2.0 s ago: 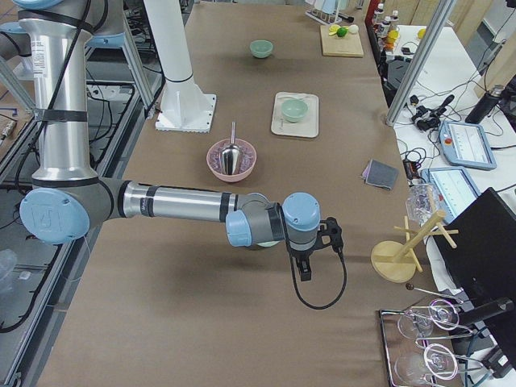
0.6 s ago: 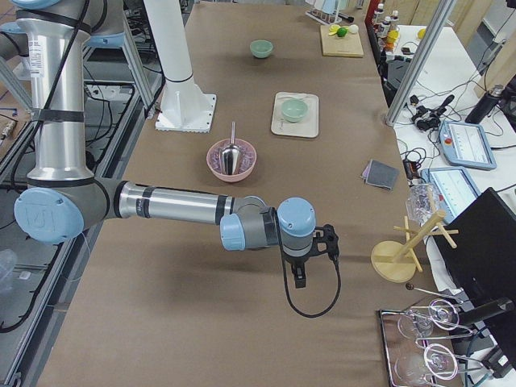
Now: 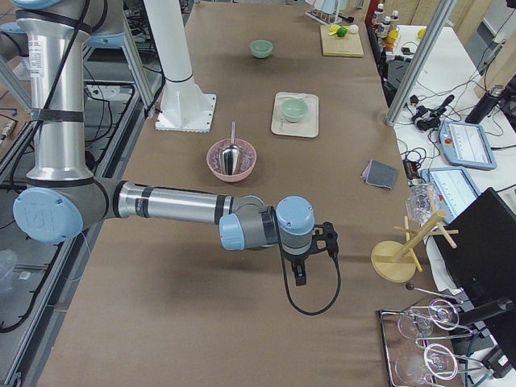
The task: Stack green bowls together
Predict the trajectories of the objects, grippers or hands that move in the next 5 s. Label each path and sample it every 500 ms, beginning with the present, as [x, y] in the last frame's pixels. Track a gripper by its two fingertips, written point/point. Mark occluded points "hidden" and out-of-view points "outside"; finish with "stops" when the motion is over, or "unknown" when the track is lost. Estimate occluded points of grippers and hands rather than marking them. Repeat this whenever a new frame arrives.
green bowl: [265, 233] [265, 233] [265, 233] [265, 233] [265, 233] [267, 231] [271, 227] [286, 193] [301, 160] [312, 131] [309, 119]
robot's left gripper: outside/[295, 2] outside/[295, 2] outside/[295, 2] outside/[295, 3] outside/[296, 4] outside/[297, 4] [299, 1]/[295, 7] [292, 17]/[290, 22] [277, 34]/[275, 39] [264, 40]/[261, 44] [262, 42]/[261, 45]
robot's right gripper: [294, 250]/[300, 278] [293, 242]/[298, 270] [289, 227]/[294, 253] [282, 226]/[286, 247] [275, 230]/[279, 250] [274, 240]/[276, 248] [275, 240]/[275, 241] [295, 217]/[296, 218] [312, 173]/[312, 174] [311, 142]/[311, 143] [307, 127]/[307, 128]

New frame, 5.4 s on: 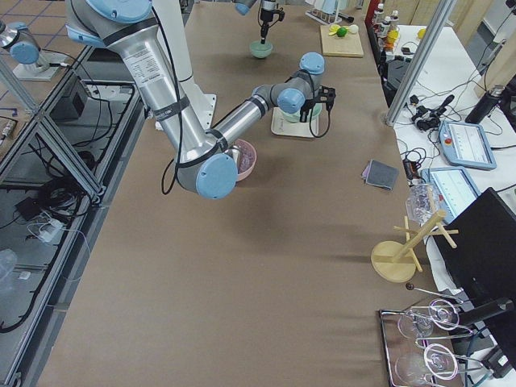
green bowl: [307, 109] [302, 106] [298, 104] [296, 106] stops
green bowl: [261, 49] [265, 53] [270, 55] [274, 57] [279, 59] [283, 63] [290, 81] [294, 91] [295, 93] [295, 96] [296, 98]
robot's left gripper: [262, 45]/[262, 45] [264, 48]/[264, 49] [272, 53]/[272, 53] [277, 55]/[277, 55] [277, 55]/[277, 55] [284, 58]/[284, 58] [292, 74]/[292, 74] [291, 89]/[291, 90] [293, 92]/[293, 92] stops
robot's right gripper: [303, 121]/[303, 122] [297, 114]/[297, 115] [296, 110]/[296, 111] [295, 110]/[295, 111] [294, 111]/[294, 112] [298, 103]/[295, 116] [310, 116]/[307, 135] [314, 148]/[314, 169] [313, 156]/[314, 177] stops

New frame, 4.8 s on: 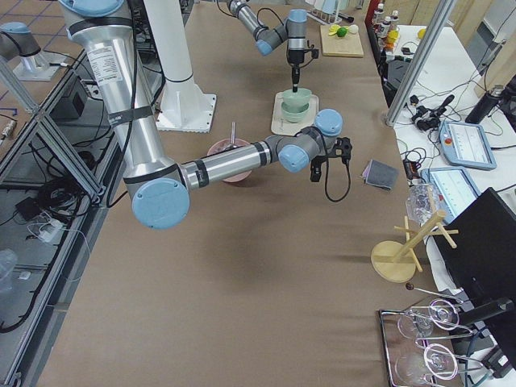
robot's left gripper: [295, 93]/[295, 93] [297, 92]/[297, 93] [298, 81]/[299, 84] [301, 54]/[300, 59] [305, 22]/[300, 29] [299, 1]/[295, 8] [293, 2]/[289, 8] [289, 0]/[286, 8] outside/[281, 3] outside outside
robot's right gripper: [313, 158]/[313, 179] [313, 158]/[313, 179] [313, 159]/[314, 180] [310, 182]/[312, 204] [303, 204]/[309, 227] [307, 226]/[314, 251] [307, 253]/[312, 281] [311, 261]/[315, 291] [317, 253]/[323, 282] [315, 249]/[322, 277] [314, 245]/[321, 273]

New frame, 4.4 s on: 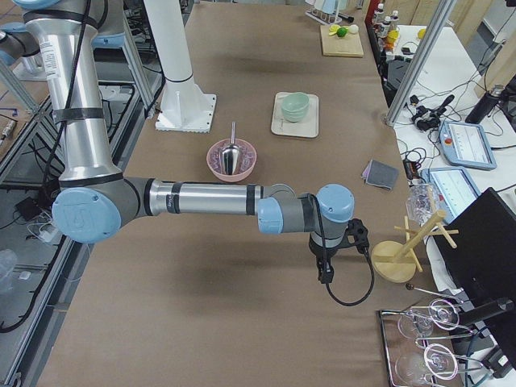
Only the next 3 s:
robot's right gripper: [316, 250]/[322, 278] [315, 246]/[322, 273] [313, 244]/[321, 271] [314, 241]/[322, 268] stops

